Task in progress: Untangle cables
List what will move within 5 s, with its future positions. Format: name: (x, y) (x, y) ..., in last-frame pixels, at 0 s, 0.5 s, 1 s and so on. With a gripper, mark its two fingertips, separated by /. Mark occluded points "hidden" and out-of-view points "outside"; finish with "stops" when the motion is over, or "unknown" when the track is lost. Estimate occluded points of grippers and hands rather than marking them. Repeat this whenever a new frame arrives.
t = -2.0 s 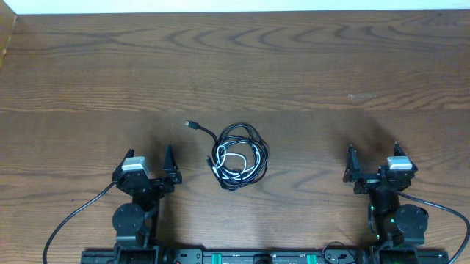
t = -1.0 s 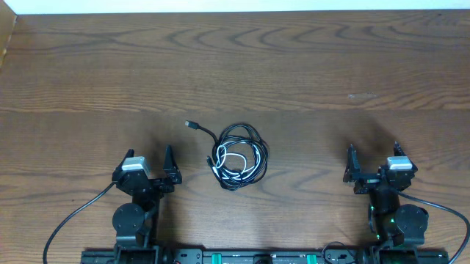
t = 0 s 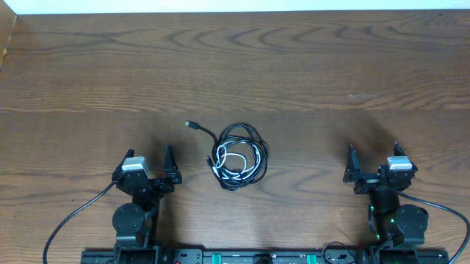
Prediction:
robot's left gripper: (134, 150)/(169, 147) (134, 150)/(169, 147) (134, 150)/(169, 147) (138, 149)/(173, 147) (140, 137)/(175, 134) (175, 137)/(208, 140) (194, 156)/(226, 156) (196, 158)/(228, 156) (199, 162)/(231, 160) (199, 171)/(229, 167) (216, 168)/(224, 167)

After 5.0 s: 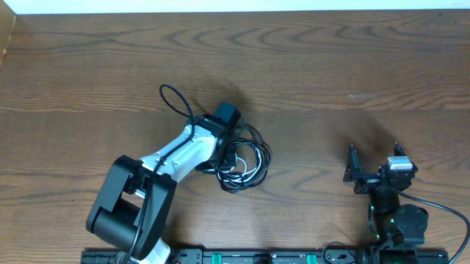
black cable: (241, 158) (241, 159) (239, 144) (231, 131) (225, 126) (222, 123) (225, 123) (236, 119) (241, 117) (241, 112) (240, 108)
white cable: (239, 164) (240, 165) (235, 151) (227, 140) (222, 136) (221, 132) (226, 131) (235, 127) (239, 125) (239, 121) (239, 117)
robot's left gripper: (216, 168)/(224, 167) (221, 167)/(223, 167) (216, 151)/(218, 150) (205, 140)/(207, 139) (201, 140)/(202, 139) (202, 138)/(203, 137) (210, 141)/(212, 139) (226, 142)/(227, 140) (231, 139)/(232, 136) (231, 138)/(232, 136) (229, 132)/(230, 129)
robot's right gripper: (351, 148)/(392, 146) (351, 148)/(392, 146) (351, 148)/(392, 146) (350, 148)/(391, 146) (340, 153)/(377, 147) (342, 152)/(381, 147) (331, 141)/(365, 135) (330, 133)/(356, 129) (313, 127)/(331, 128) (271, 126)/(283, 123) (259, 132)/(268, 130)

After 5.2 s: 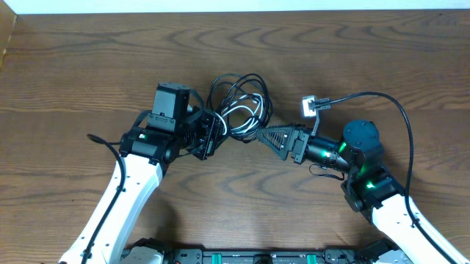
black cable: (240, 107) (243, 107) (245, 107) (247, 105) (248, 104) (248, 105) (244, 105) (242, 105) (249, 107) (254, 106) (256, 104)
white cable: (240, 116) (243, 116) (245, 116) (246, 114) (247, 113) (247, 114) (244, 117) (241, 117) (248, 119) (253, 119) (256, 118)
robot's left gripper: (230, 129)/(231, 127) (233, 130)/(234, 128) (233, 130)/(234, 128) (239, 128)/(239, 126) (238, 128)/(239, 126) (237, 127)/(238, 125) (229, 123)/(230, 121) (230, 123)/(230, 121) (237, 123)/(238, 121) (244, 126)/(245, 124) (249, 127)/(250, 125)
robot's right gripper: (259, 132)/(268, 131) (261, 132)/(269, 132) (264, 130)/(269, 130) (262, 133)/(264, 132) (263, 132)/(264, 131) (264, 133)/(264, 133) (277, 131)/(277, 131) (274, 129)/(277, 129) stops

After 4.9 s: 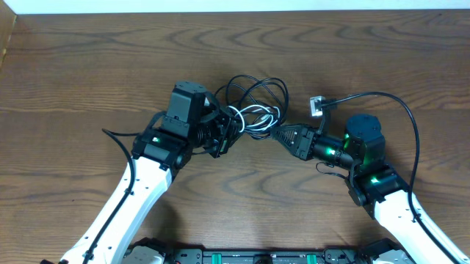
black cable: (256, 105) (257, 103) (257, 103) (259, 104) (259, 109) (262, 117) (264, 123) (266, 126) (272, 129) (276, 131) (278, 131)
white cable: (256, 118) (258, 117) (258, 117) (260, 118) (261, 120) (261, 123) (254, 123) (253, 124) (256, 126) (261, 128) (265, 129)
robot's right gripper: (272, 130)/(276, 130) (275, 128)/(276, 128) (274, 128)/(276, 128) (277, 126)/(277, 126) (281, 132)/(281, 132) (289, 139)/(289, 139) (294, 143)/(294, 143) (301, 146)/(301, 146) (313, 144)/(313, 144) (323, 147)/(323, 147) (334, 145)/(334, 145)

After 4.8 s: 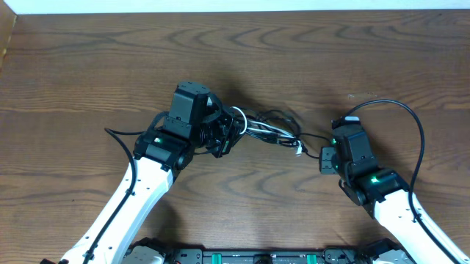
black cable: (278, 131) (278, 131) (275, 130) (271, 128) (265, 125) (260, 124) (256, 124) (245, 125) (239, 119) (242, 116) (271, 137)
white cable: (264, 129) (265, 130) (259, 126) (253, 122) (253, 123) (251, 125) (246, 128) (235, 127) (233, 122) (236, 114) (261, 132)
robot's left gripper: (248, 124)/(249, 123) (248, 124)/(249, 123) (248, 124)/(248, 123) (237, 117)/(238, 116) (234, 128)/(235, 127) (233, 127)/(234, 127) (227, 126)/(228, 126) (221, 124)/(223, 123) (224, 110)/(225, 110) (233, 109)/(234, 110) (255, 123)/(256, 125)
robot's right gripper: (332, 148)/(332, 148) (335, 142)/(335, 142) (336, 134)/(336, 134) (333, 134)/(333, 134) (331, 98)/(331, 98) (332, 93)/(332, 93) (340, 93)/(340, 93) (317, 104)/(357, 99) (283, 141)/(310, 121) (279, 133)/(307, 113) (283, 120)/(312, 110)

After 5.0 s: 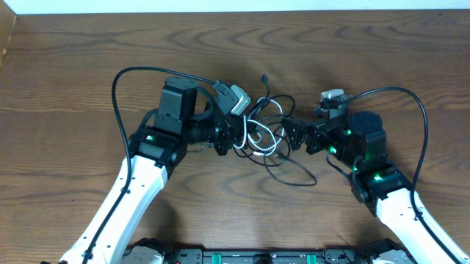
black cable: (271, 137) (262, 153) (261, 155) (259, 157) stops
white cable: (261, 132) (254, 136) (254, 143) (255, 150) (256, 151) (264, 155) (267, 153) stops
robot's left gripper: (255, 123)/(256, 125) (255, 122)/(258, 126) (243, 115)/(256, 132) (218, 125)/(239, 141) (215, 126)/(237, 141) (234, 142)/(252, 158) (248, 143)/(260, 157) (255, 145)/(256, 146) (260, 125)/(261, 126) (256, 120)/(257, 122) (246, 119)/(257, 131)
robot's right gripper: (283, 120)/(312, 110) (278, 124)/(305, 113) (277, 125)/(304, 113) (279, 127)/(305, 115) (279, 126)/(306, 115) (279, 126)/(306, 115) (279, 127)/(306, 116) stops

